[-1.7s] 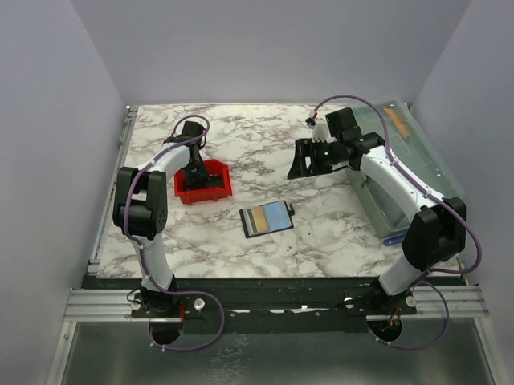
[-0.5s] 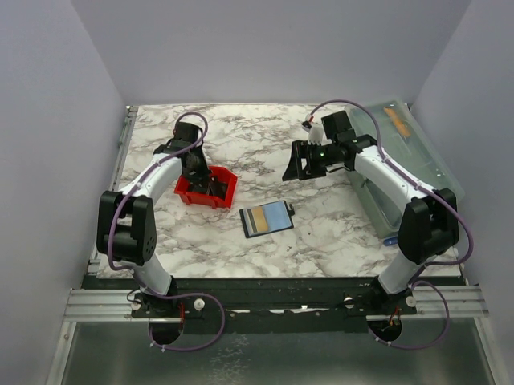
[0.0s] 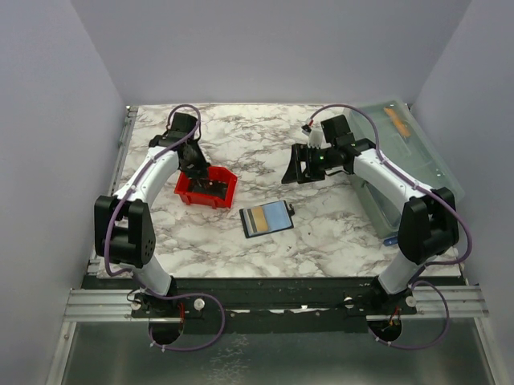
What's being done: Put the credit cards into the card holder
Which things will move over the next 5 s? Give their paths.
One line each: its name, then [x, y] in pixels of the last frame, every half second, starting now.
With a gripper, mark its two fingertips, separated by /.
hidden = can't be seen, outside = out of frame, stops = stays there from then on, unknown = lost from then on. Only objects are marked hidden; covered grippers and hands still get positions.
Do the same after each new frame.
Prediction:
black credit card: [214, 188] [214, 188] [213, 187] [212, 186] [211, 185] [210, 185] [210, 185] [210, 185] [213, 187] [219, 191] [238, 192]
robot's left gripper: [207, 176]/[207, 176] [199, 190]/[220, 180] [201, 198]/[222, 189] [204, 195]/[217, 190] [200, 188]/[214, 183] [196, 181]/[210, 175] [195, 181]/[209, 173] [201, 184]/[215, 178] [203, 181]/[216, 176] [208, 186]/[226, 180] [235, 191]/[245, 184]
robot's right gripper: [284, 181]/[298, 181] [284, 180]/[298, 180] [284, 182]/[299, 182] [285, 183]/[300, 183] [285, 183]/[300, 183] [283, 177]/[298, 178] [256, 159]/[268, 164] [229, 151]/[236, 158] [206, 165]/[211, 168] [219, 178]/[219, 178] [242, 176]/[242, 176]

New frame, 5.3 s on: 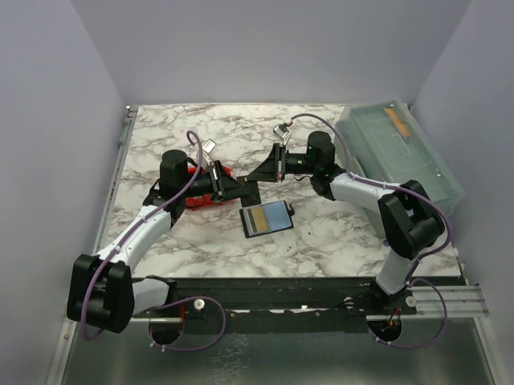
black credit card: [251, 193] [254, 207] [257, 219] [259, 220] [261, 219] [263, 222] [265, 219] [264, 216] stops
robot's left gripper: [248, 191]/[250, 190] [258, 201]/[258, 201] [260, 220]/[260, 220] [261, 220]/[261, 220] [263, 219]/[263, 219] [265, 223]/[265, 223] [267, 220]/[267, 220] [267, 215]/[267, 215] stops
robot's right gripper: [248, 177]/[248, 177] [266, 185]/[272, 187] [280, 213]/[282, 214] stops

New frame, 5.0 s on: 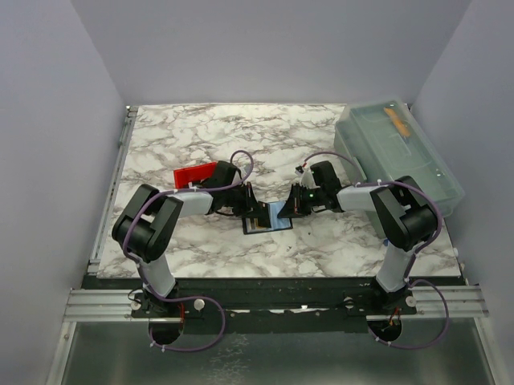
black credit card: [262, 215] [262, 215] [262, 215] [263, 215] [263, 215] [266, 215] [269, 215] [270, 215] [270, 216] [272, 216] [274, 216]
robot's left gripper: [263, 215]/[263, 215] [262, 215]/[262, 215] [261, 214]/[261, 214] [263, 214]/[263, 214] [264, 215]/[264, 215] [266, 215]/[266, 215] [270, 215]/[270, 215] [265, 213]/[278, 206] [264, 211]/[280, 204] [264, 213]/[282, 206] [267, 216]/[284, 207]

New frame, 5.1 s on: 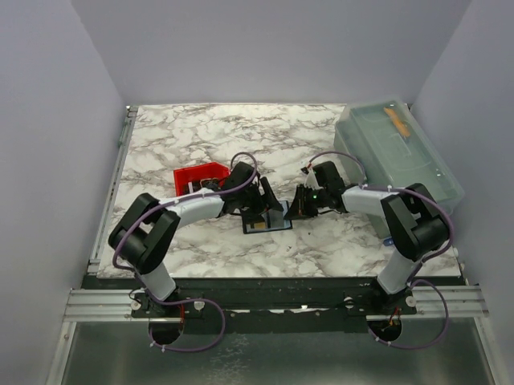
robot's left gripper: [263, 218]/[281, 208] [242, 219]/[261, 211] [230, 231]/[248, 224] [228, 233]/[246, 224] [236, 230]/[247, 224] [241, 226]/[256, 216] [240, 228]/[254, 219] [239, 228]/[255, 218] [243, 223]/[258, 215] [273, 212]/[284, 204] [273, 215]/[277, 213]
robot's right gripper: [286, 217]/[287, 217] [288, 215]/[294, 216] [269, 212]/[293, 213] [266, 214]/[291, 214] [271, 215]/[288, 215] [264, 217]/[287, 217] [274, 215]/[296, 215] [289, 218]/[298, 218] [290, 216]/[291, 216] [287, 219]/[289, 219] [289, 215]/[296, 216]

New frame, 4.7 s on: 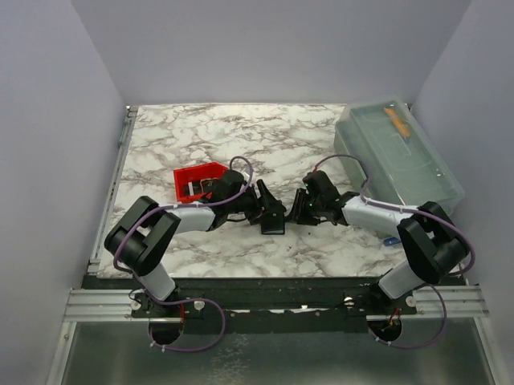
robot's left gripper: [274, 217]/[285, 209] [271, 219]/[272, 218] [269, 222]/[270, 222] stops
robot's right gripper: [288, 219]/[296, 221] [290, 213]/[293, 214] [291, 211]/[291, 211] [284, 211]/[284, 211] [277, 216]/[277, 216] [276, 216]/[276, 216] [275, 216]/[275, 216] [275, 212]/[275, 212] [275, 204]/[286, 206] [282, 212]/[289, 213] [286, 210]/[288, 210]

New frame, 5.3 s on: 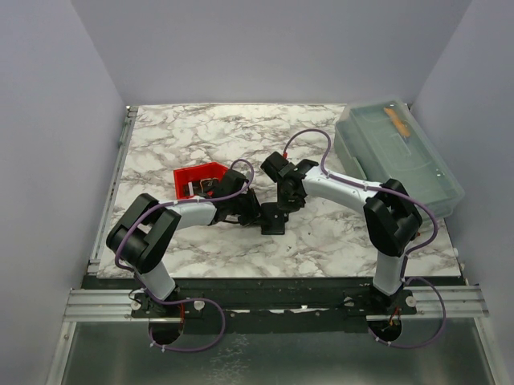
robot's right gripper: [286, 211]/[289, 211] [287, 210]/[288, 210] [281, 212]/[281, 212] [276, 212]/[278, 212] [276, 211]/[276, 211] [276, 211]/[276, 211] [273, 211]/[273, 211] [273, 212]/[273, 212] [271, 213]/[271, 213] [266, 215]/[266, 215] [267, 218]/[267, 218]

